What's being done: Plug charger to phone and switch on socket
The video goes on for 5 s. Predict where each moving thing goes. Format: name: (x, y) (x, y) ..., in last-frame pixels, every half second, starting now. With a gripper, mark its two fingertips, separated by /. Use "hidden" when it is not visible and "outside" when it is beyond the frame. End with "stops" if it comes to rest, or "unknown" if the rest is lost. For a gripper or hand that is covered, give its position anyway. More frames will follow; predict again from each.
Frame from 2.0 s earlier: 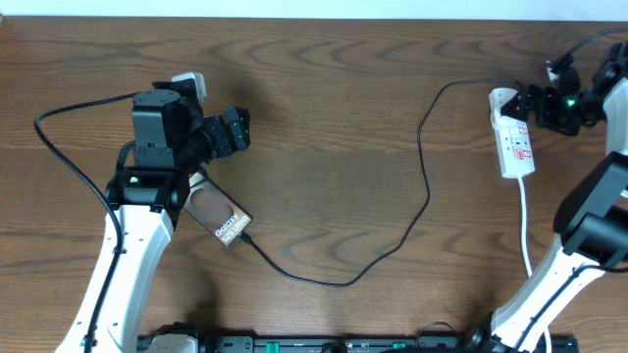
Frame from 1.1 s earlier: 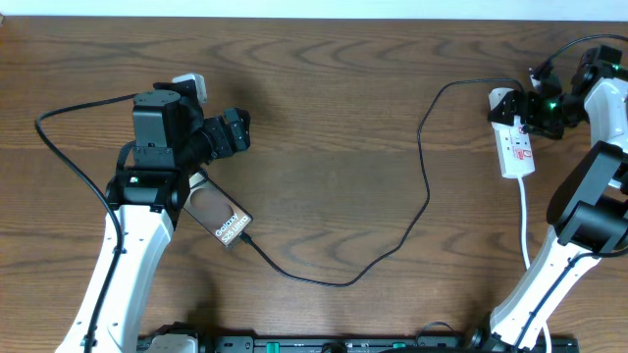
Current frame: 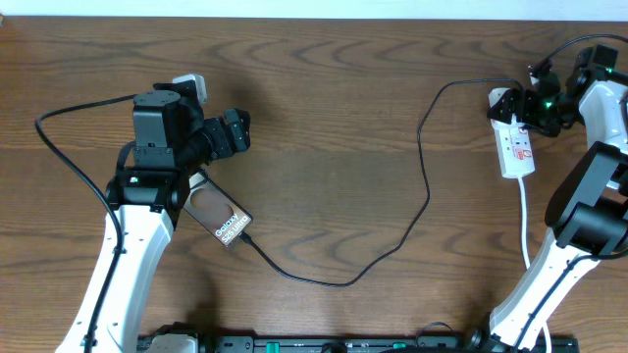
robot's right gripper: (488, 114)/(519, 124) (490, 114)/(520, 125) (489, 118)/(520, 130) (490, 118)/(521, 130) (497, 114)/(531, 125) (492, 110)/(525, 122) (490, 112)/(522, 124) (490, 113)/(521, 125) (489, 114)/(521, 127) (488, 115)/(520, 127) (490, 123)/(520, 138)

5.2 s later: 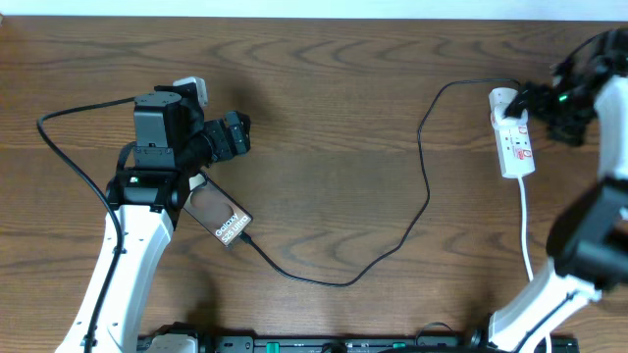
robot's left gripper: (208, 127)/(249, 120) (208, 130)/(249, 122) (208, 130)/(249, 122) (208, 130)/(249, 122) (200, 144)/(242, 135) (174, 158)/(220, 152) (179, 189)/(228, 194) (165, 201)/(214, 201) stops
robot's right gripper: (512, 110)/(554, 132) (577, 82)/(626, 121) stops

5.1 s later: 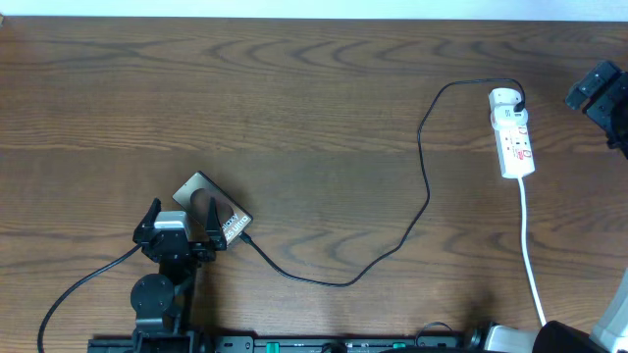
robot's right gripper: (578, 86)/(626, 126) (508, 73)/(556, 95) (469, 176)/(512, 186) (473, 182)/(518, 193) (473, 188)/(518, 198) (458, 198)/(509, 200) (447, 202)/(501, 197) stops

